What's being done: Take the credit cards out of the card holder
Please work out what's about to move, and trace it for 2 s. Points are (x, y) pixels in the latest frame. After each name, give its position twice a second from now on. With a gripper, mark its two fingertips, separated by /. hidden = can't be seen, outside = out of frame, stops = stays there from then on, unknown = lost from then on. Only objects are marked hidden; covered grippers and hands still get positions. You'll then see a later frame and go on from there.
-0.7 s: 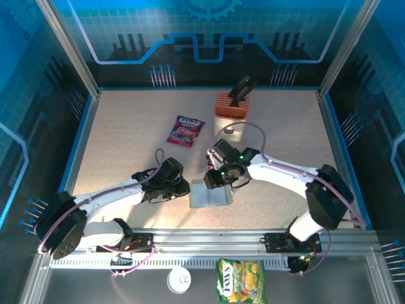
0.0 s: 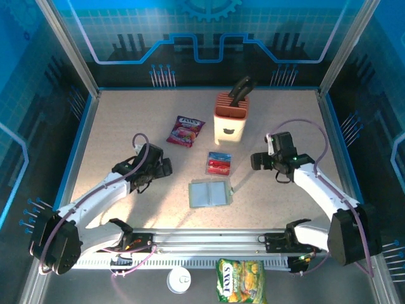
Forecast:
robot's left gripper: (143, 171)/(165, 166) (126, 153)/(149, 151) (124, 145)/(146, 142) (129, 142)/(150, 141) (130, 140)/(152, 139)
robot's right gripper: (256, 160)/(278, 157) (265, 147)/(287, 146) (263, 146)/(284, 144) (264, 142)/(285, 140) (262, 142)/(283, 139)

